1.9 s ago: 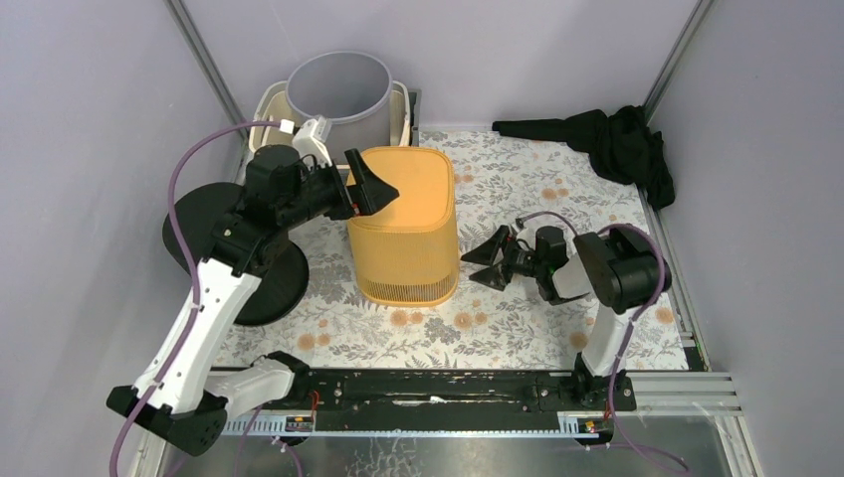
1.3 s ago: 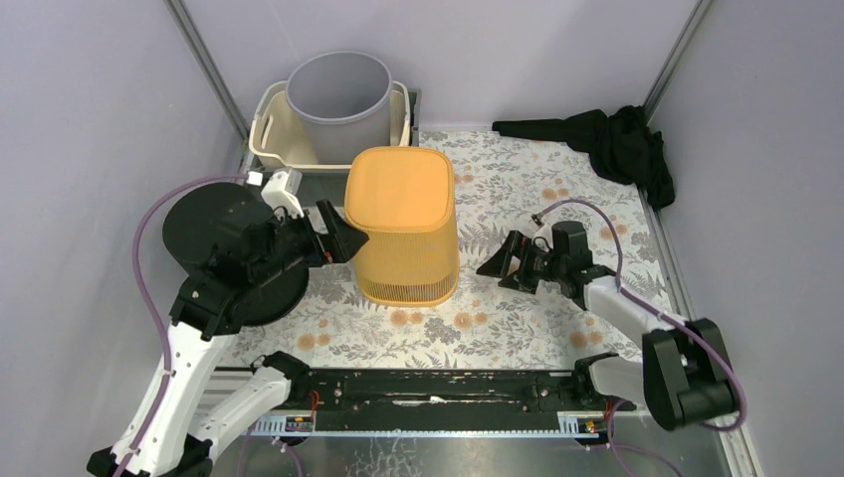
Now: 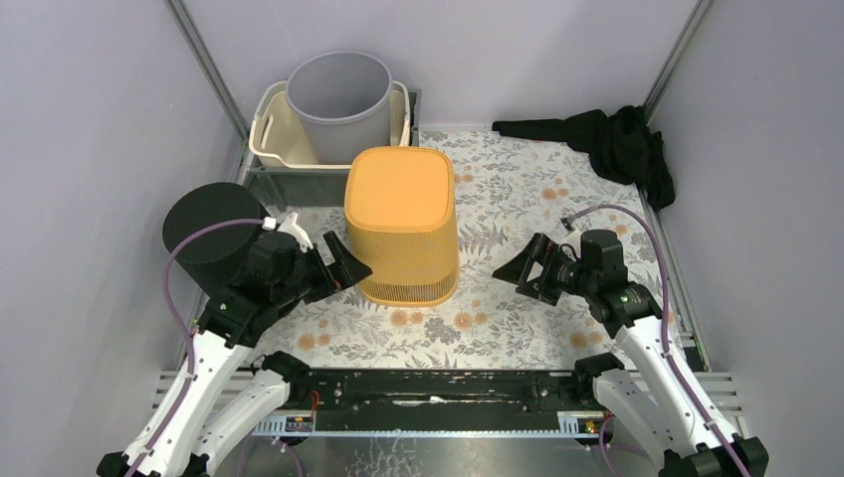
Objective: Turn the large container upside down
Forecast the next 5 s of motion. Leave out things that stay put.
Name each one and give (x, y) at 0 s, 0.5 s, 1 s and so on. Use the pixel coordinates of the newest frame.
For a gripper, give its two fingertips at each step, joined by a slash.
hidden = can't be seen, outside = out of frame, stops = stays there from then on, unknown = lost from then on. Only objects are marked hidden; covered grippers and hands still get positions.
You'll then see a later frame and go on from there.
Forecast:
yellow plastic bin: (402, 225) (402, 225) (402, 225) (422, 220) (460, 208) (502, 192) (524, 186) stops
robot's left gripper: (341, 283)/(370, 270) (335, 290)/(363, 277) (321, 282)/(351, 263) (337, 258)/(367, 238) (372, 248)/(401, 232) (421, 219)/(451, 209) (411, 206)/(442, 198) (368, 263)/(398, 254) stops
robot's right gripper: (495, 273)/(516, 287) (494, 289)/(516, 300) (492, 302)/(513, 312) (493, 296)/(514, 305) (494, 293)/(518, 303) (497, 284)/(522, 294) (503, 280)/(528, 289) (510, 285)/(540, 294) (485, 287)/(522, 288) (427, 280)/(463, 268) (412, 205)/(446, 201)

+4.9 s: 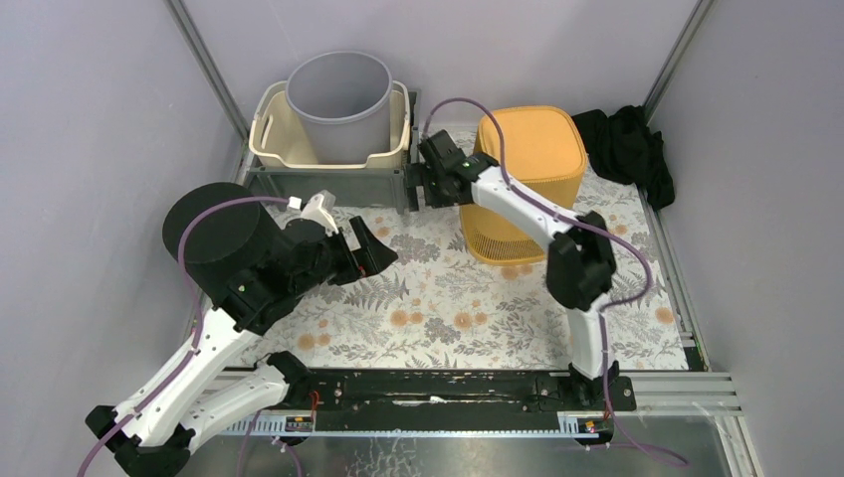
yellow plastic bin: (524, 186) (569, 182) (638, 186) (654, 186) stops
robot's left gripper: (364, 263)/(395, 253) (361, 264)/(393, 254) (361, 264)/(392, 255) (361, 264)/(392, 255) (362, 268)/(394, 260) (367, 271)/(400, 264) (367, 271)/(401, 263) (360, 277)/(392, 266) (348, 233)/(383, 224) (349, 260)/(384, 251) (351, 276)/(386, 269)
robot's right gripper: (414, 208)/(449, 203) (459, 219)/(492, 220) (519, 218)/(553, 226) (534, 218)/(567, 228) (528, 208)/(561, 219) (486, 201)/(519, 205) (466, 248)/(498, 249) (470, 269)/(500, 270) (469, 232)/(500, 234) (410, 115)/(439, 129) (384, 110)/(404, 127)

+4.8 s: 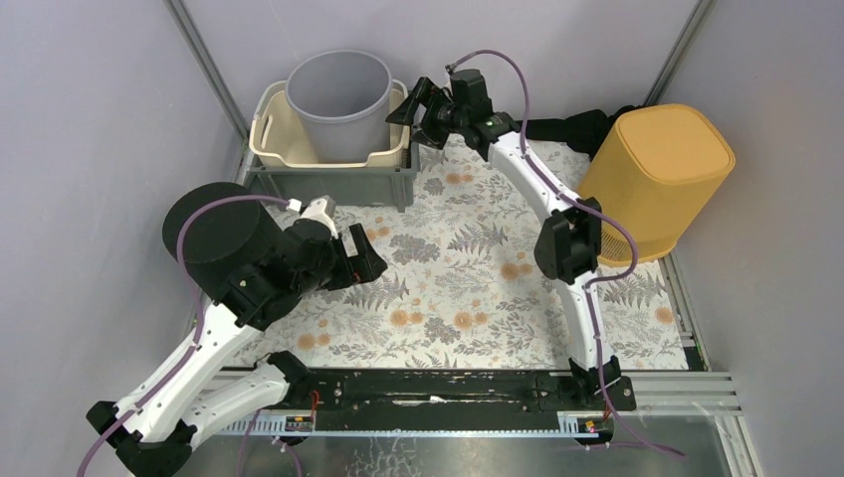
large grey round bucket: (340, 108) (340, 108) (340, 108) (340, 108) (340, 108) (341, 108) (358, 107) (401, 106) (432, 104) (439, 104) (439, 104)
cream perforated basket: (331, 128) (331, 128) (331, 128) (331, 128) (331, 128) (332, 128) (349, 127) (388, 124) (419, 124) (426, 124) (426, 124)
dark grey crate: (332, 154) (332, 154) (332, 154) (332, 154) (332, 154) (334, 153) (351, 152) (388, 151) (418, 150) (425, 150) (425, 150)
robot's left gripper: (349, 271)/(384, 264) (350, 279)/(385, 272) (351, 280)/(386, 273) (349, 279)/(384, 271) (349, 279)/(384, 270) (348, 279)/(382, 270) (347, 282)/(381, 274) (346, 283)/(380, 274) (347, 283)/(381, 275) (347, 284)/(382, 275) (328, 282)/(366, 269)
robot's right gripper: (387, 120)/(410, 137) (392, 113)/(412, 128) (417, 141)/(440, 148) (416, 150)/(437, 156) (403, 166)/(420, 168) (413, 163)/(421, 164) (423, 161)/(427, 162) (468, 162)/(472, 163) (507, 160)/(517, 164) (507, 155)/(533, 165) (510, 131)/(539, 143)

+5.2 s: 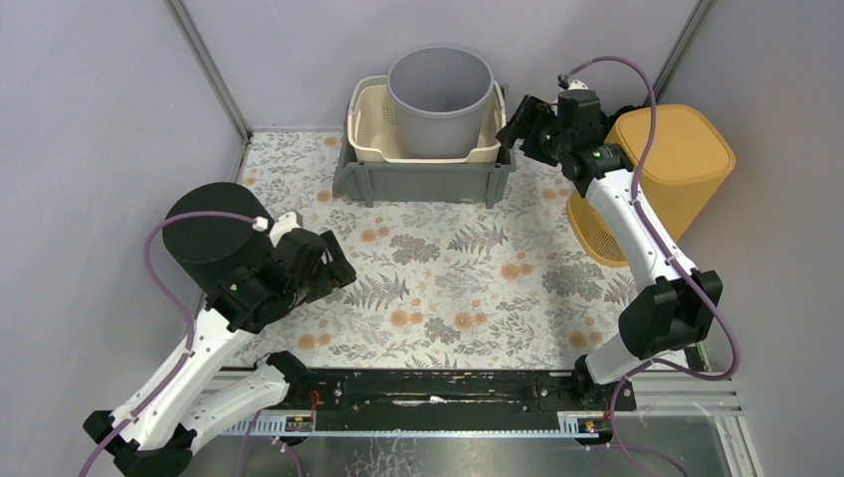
black round bin: (235, 253) (235, 253) (235, 253) (234, 250) (230, 231) (236, 198) (240, 186) (239, 170) (244, 151) (253, 141) (253, 141)
robot's left gripper: (314, 287)/(351, 270) (280, 290)/(314, 266) (262, 320)/(297, 291) (255, 304)/(289, 275) (251, 270)/(283, 245) (263, 230)/(294, 209) (250, 235)/(281, 211) (242, 225)/(270, 200) (256, 191)/(281, 168) (291, 196)/(318, 177) (334, 232)/(365, 220)
robot's right gripper: (499, 135)/(528, 147) (485, 140)/(514, 151) (480, 143)/(510, 153) (477, 145)/(507, 153) (474, 152)/(504, 160) (472, 153)/(502, 161) (470, 164)/(501, 171) (475, 163)/(506, 169) (473, 166)/(504, 172) (470, 170)/(501, 175) (465, 186)/(494, 191)

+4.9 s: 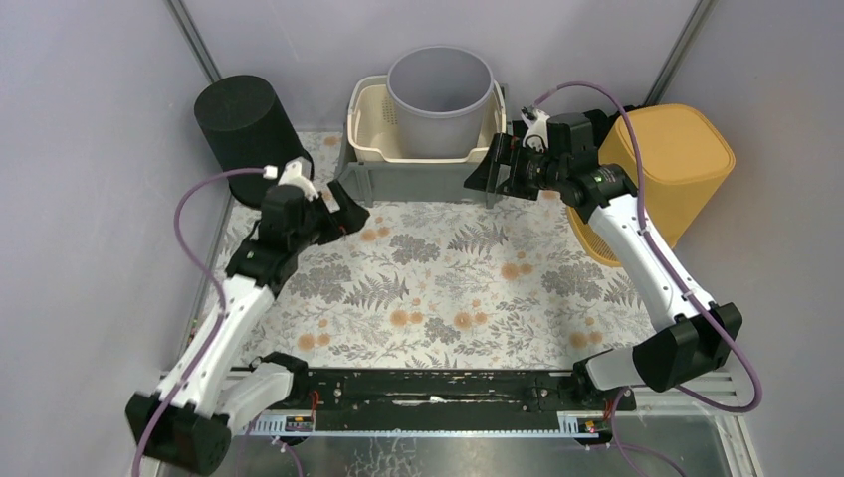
large grey round bucket: (439, 104) (439, 104) (439, 104) (439, 104) (439, 104) (439, 104) (434, 106) (425, 105) (426, 92) (430, 68) (429, 61)
robot's left gripper: (333, 221)/(365, 209) (329, 266)/(360, 254) (331, 268)/(363, 258) (335, 269)/(367, 259) (335, 263)/(366, 253) (334, 260)/(365, 250) (334, 260)/(365, 250) (333, 260)/(365, 250) (327, 258)/(360, 247) (322, 259)/(355, 249) (313, 257)/(347, 247)
robot's right gripper: (466, 183)/(495, 189) (452, 203)/(481, 208) (434, 184)/(464, 186) (460, 93)/(481, 106) (463, 101)/(491, 110) (468, 105)/(492, 113) (477, 110)/(482, 112) (475, 120)/(478, 122) (477, 93)/(479, 95) (491, 60)/(493, 62) (504, 58)/(506, 60)

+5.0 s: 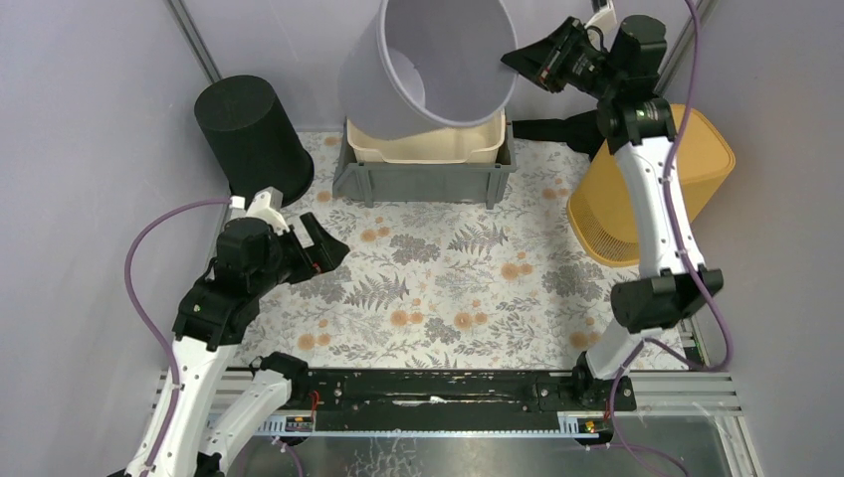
large grey round bucket: (429, 61) (452, 147) (472, 213) (476, 235) (485, 249) stops
robot's left gripper: (313, 257)/(347, 247) (309, 260)/(343, 250) (317, 269)/(350, 258) (327, 281)/(358, 270) stops
robot's right gripper: (504, 58)/(506, 59) (526, 141)/(528, 141) (533, 202)/(536, 203) (537, 213)/(541, 215) (535, 211)/(557, 216) (532, 196)/(567, 204) (518, 192)/(546, 199) (469, 190)/(495, 195) (419, 228)/(450, 219) (427, 241)/(465, 224) (424, 239)/(463, 223)

